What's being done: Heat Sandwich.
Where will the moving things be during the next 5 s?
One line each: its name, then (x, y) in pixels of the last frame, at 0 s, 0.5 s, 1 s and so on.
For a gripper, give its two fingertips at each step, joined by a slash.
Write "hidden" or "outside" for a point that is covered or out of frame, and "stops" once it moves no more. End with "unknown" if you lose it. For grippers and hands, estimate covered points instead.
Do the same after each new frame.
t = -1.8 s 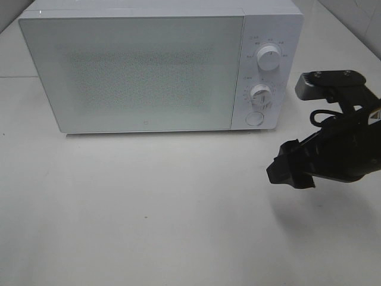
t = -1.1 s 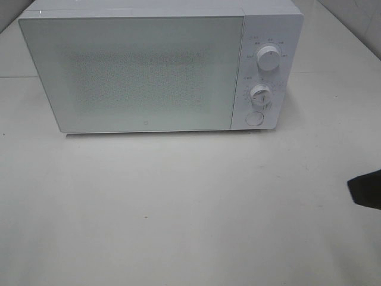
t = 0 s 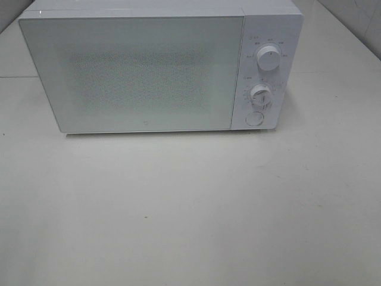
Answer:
black robot gripper: outside outside outside outside outside outside outside (326, 110)/(330, 112) (303, 120)/(307, 122) (280, 130)/(284, 131) (268, 131)/(271, 133)

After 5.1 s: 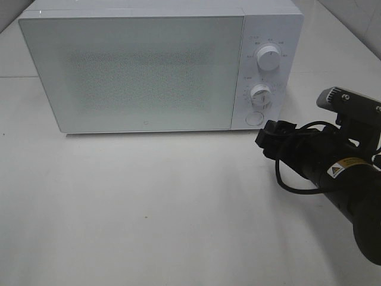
white microwave door: (139, 74) (139, 74) (139, 74) (139, 74) (139, 74) (139, 74) (139, 74) (139, 74) (139, 74) (136, 82) (119, 109)
black robot gripper: (269, 128)/(273, 130) (284, 122)/(286, 125) (286, 122)/(287, 127) (284, 136)/(285, 141) (270, 137)/(271, 141) (259, 124)/(260, 128) (252, 118)/(254, 121) stops

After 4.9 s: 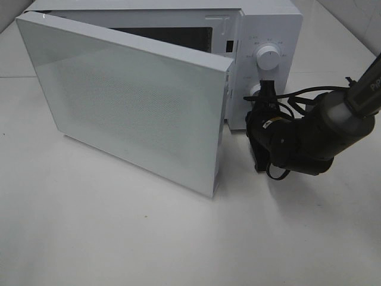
white microwave door: (127, 102) (98, 126) (74, 144) stops
black robot gripper: (252, 116)/(253, 120) (252, 116)/(253, 120) (252, 116)/(253, 120) (254, 118)/(255, 122) (257, 129)/(259, 132) (261, 139)/(264, 143) (256, 136)/(260, 141) (249, 139)/(252, 145) (257, 145)/(273, 161) (264, 143)/(270, 159) (268, 147)/(270, 161)

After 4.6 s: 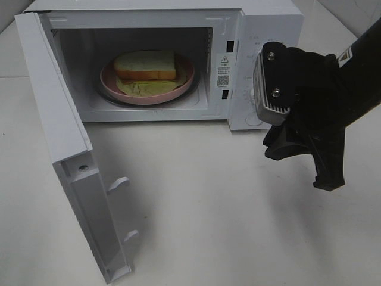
pink plate with sandwich: (147, 79) (147, 79) (147, 79) (147, 79) (147, 79) (147, 79) (147, 79) (147, 79) (149, 78) (153, 76) (158, 73)
black robot gripper: (265, 142)/(268, 157) (269, 148)/(271, 162) (273, 154)/(273, 167) (247, 142)/(247, 155) (208, 120)/(209, 135) (189, 108)/(189, 125) (175, 101)/(174, 118) (167, 97)/(165, 113) (162, 94)/(161, 109) (163, 94)/(162, 106) (165, 94)/(164, 104)

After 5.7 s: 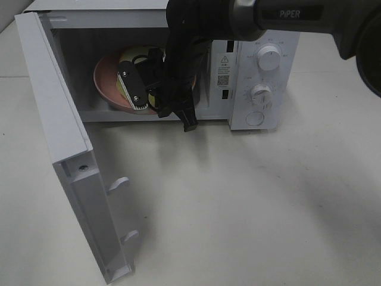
pink plate with sandwich: (145, 80) (141, 86) (147, 91) (152, 96) (170, 109) (188, 122) (225, 129) (277, 131) (329, 133) (372, 145) (379, 141)
black robot gripper: (160, 98)/(162, 106) (160, 102)/(163, 111) (169, 108)/(173, 116) (180, 113)/(185, 122) (204, 128)/(208, 136) (227, 142)/(232, 150) (266, 151)/(270, 160) (307, 157)/(310, 166) (349, 163)/(349, 172) (364, 172)/(361, 180) (371, 161)/(367, 169)

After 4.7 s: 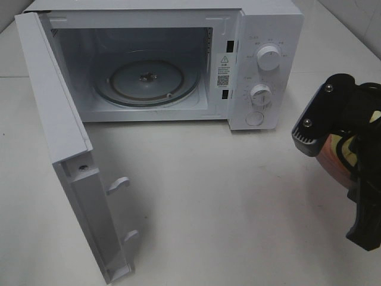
pink plate with sandwich: (377, 146) (380, 137) (380, 135) (380, 151) (380, 178) (380, 184) stops
black robot gripper: (364, 172)/(361, 180) (375, 153)/(371, 161) (379, 150)/(374, 157) (374, 165)/(369, 171) (362, 187)/(356, 193) (358, 192)/(349, 201) (357, 193)/(346, 205) (356, 186)/(340, 199) (359, 173)/(340, 187) (377, 159)/(368, 169) outside

